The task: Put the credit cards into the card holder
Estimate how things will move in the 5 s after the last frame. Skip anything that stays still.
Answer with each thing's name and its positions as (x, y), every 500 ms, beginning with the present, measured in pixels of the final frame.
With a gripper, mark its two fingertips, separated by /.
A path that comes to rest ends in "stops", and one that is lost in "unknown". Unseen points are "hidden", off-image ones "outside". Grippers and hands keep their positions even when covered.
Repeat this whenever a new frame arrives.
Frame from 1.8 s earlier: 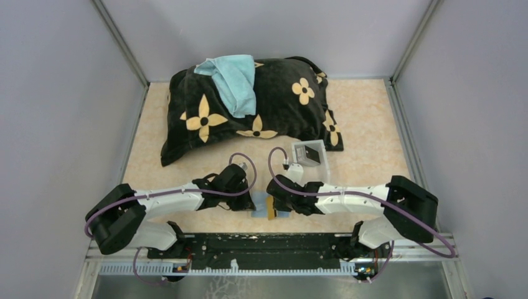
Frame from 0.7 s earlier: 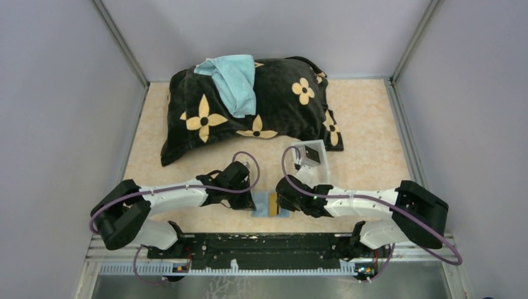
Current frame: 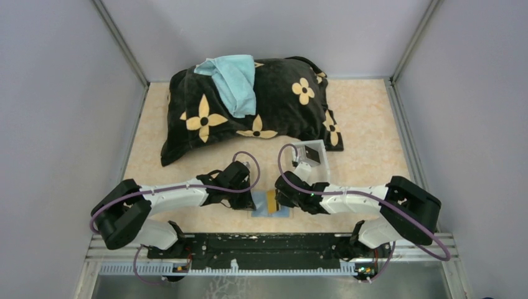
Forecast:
gold credit card: (273, 201) (271, 200) (271, 204) (270, 204) (264, 206) (260, 206) (259, 206) (261, 208) (266, 211) (271, 213) hidden
light blue card holder: (271, 205) (271, 205) (271, 205) (270, 205) (267, 206) (266, 207) (266, 207) (268, 209) (274, 211) (283, 214) (289, 215)
robot's left gripper: (254, 209)/(254, 209) (254, 210)/(254, 210) (253, 211)/(253, 211) (253, 211)/(253, 211) (253, 210)/(253, 210) (228, 216)/(235, 215) (234, 217)/(237, 217) (245, 216)/(245, 216) (250, 215)/(250, 215) (249, 216)/(249, 216) (246, 218)/(246, 218)
robot's right gripper: (277, 197)/(278, 197) (276, 197)/(276, 197) (275, 201)/(275, 202) (274, 202)/(275, 202) (269, 201)/(269, 201) (265, 203)/(266, 203) (265, 203)/(265, 203) (256, 203)/(266, 204) (263, 207)/(277, 208) (260, 208)/(280, 208) (270, 210)/(290, 210)

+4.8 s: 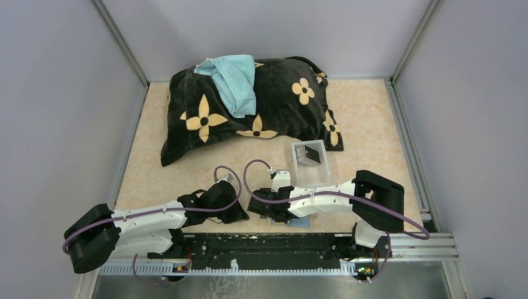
gold credit card: hidden hidden (282, 215) (286, 215) (288, 215) (288, 214) (287, 214) (284, 215) (278, 215) (270, 214) (257, 208)
light blue card holder: (290, 215) (287, 214) (290, 214) (297, 215) (300, 215) (299, 214) (298, 214) (295, 214) (289, 215) (281, 213) (268, 207)
robot's left gripper: (247, 218)/(247, 218) (246, 219)/(246, 219) (247, 220)/(247, 220) (249, 219)/(249, 219) (252, 218)/(252, 218) (257, 216)/(257, 216) (263, 215)/(263, 215) (265, 215)/(265, 215) (265, 218)/(265, 218) (257, 215)/(257, 215) (244, 207)/(244, 207)
robot's right gripper: (269, 210)/(289, 210) (271, 211)/(288, 210) (270, 210)/(292, 210) (277, 211)/(300, 210) (292, 210)/(314, 211) (312, 215)/(323, 217) (325, 218)/(327, 219) (326, 217)/(327, 218) (313, 214)/(314, 214) (305, 212)/(305, 212) (289, 209)/(290, 209)

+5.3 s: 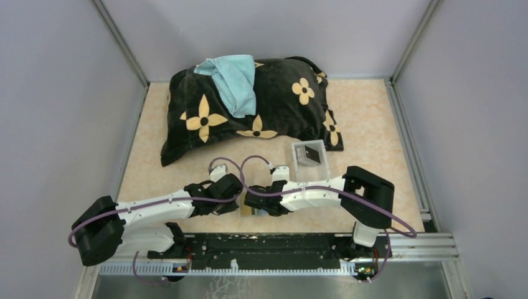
gold credit card: (248, 204) (239, 196) (233, 191) stops
light blue card holder: (259, 203) (250, 195) (244, 190) stops
robot's left gripper: (235, 205)/(235, 205) (225, 199)/(225, 199) (220, 192)/(220, 192) (213, 187)/(222, 183) (240, 164)/(253, 160) (258, 164)/(276, 160) (272, 163)/(288, 161) (277, 164)/(292, 163) stops
robot's right gripper: (282, 204)/(282, 204) (271, 194)/(272, 194) (268, 188)/(269, 188) (261, 177)/(273, 175) (294, 144)/(310, 144) (306, 148)/(322, 148) (303, 150)/(317, 150) (302, 152)/(314, 153) (302, 151)/(311, 152) stops

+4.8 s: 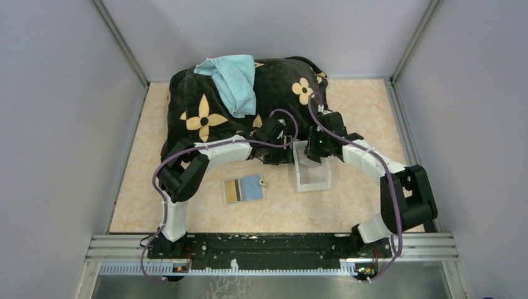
black credit card: (314, 155) (315, 156) (316, 156) (316, 152) (312, 148) (301, 155) (289, 161) (276, 165) (275, 168) (264, 164) (252, 171)
robot's left gripper: (280, 163)/(295, 163) (281, 164)/(296, 163) (281, 164)/(296, 164) (273, 160)/(290, 159) (263, 162)/(281, 161) (271, 172)/(284, 157) (274, 172)/(279, 148) (277, 168)/(281, 152) (279, 165)/(279, 165) (264, 163)/(264, 163) (251, 165)/(251, 165)
robot's right gripper: (305, 152)/(310, 153) (306, 153)/(310, 154) (315, 152)/(316, 152) (326, 150)/(326, 150) (315, 142)/(316, 142) (304, 154)/(305, 153) (294, 162)/(294, 162) (280, 172)/(280, 172) (279, 171)/(279, 171) (279, 183)/(288, 173) (283, 179)/(288, 176)

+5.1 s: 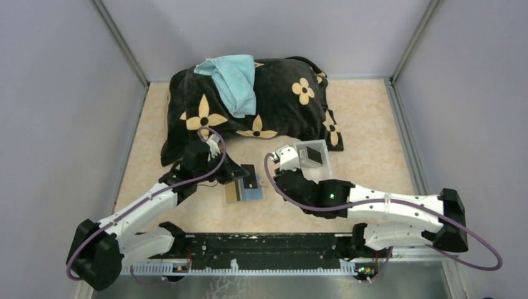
black credit card: (249, 176) (241, 196) (238, 194) (238, 193) (240, 191) (241, 191) stops
robot's left gripper: (249, 173)/(249, 173) (241, 192)/(241, 192) (238, 190)/(238, 190) (237, 188)/(237, 188) (240, 187)/(240, 187) (241, 188)/(241, 188) stops
robot's right gripper: (281, 180)/(283, 179) (267, 184)/(268, 184) (258, 190)/(258, 190) (256, 183)/(256, 183) (261, 183)/(262, 183) stops

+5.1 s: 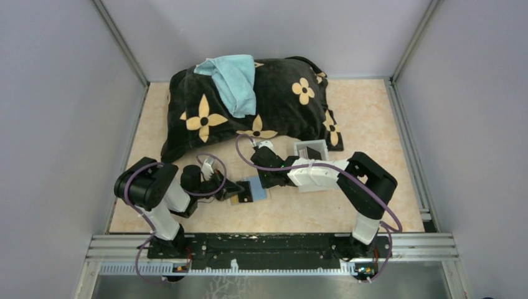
black credit card: (244, 192) (245, 191) (245, 189) (250, 190) (251, 191) (251, 191) (252, 191) (252, 191) (254, 190) stops
robot's left gripper: (244, 188)/(244, 188) (244, 186)/(244, 186) (245, 186)/(245, 186) (253, 187)/(253, 187) (250, 187)/(257, 182) (240, 190)/(250, 183) (237, 189)/(240, 188) (241, 194)/(241, 194) (247, 195)/(247, 195) (248, 193)/(248, 193) (251, 189)/(251, 189)

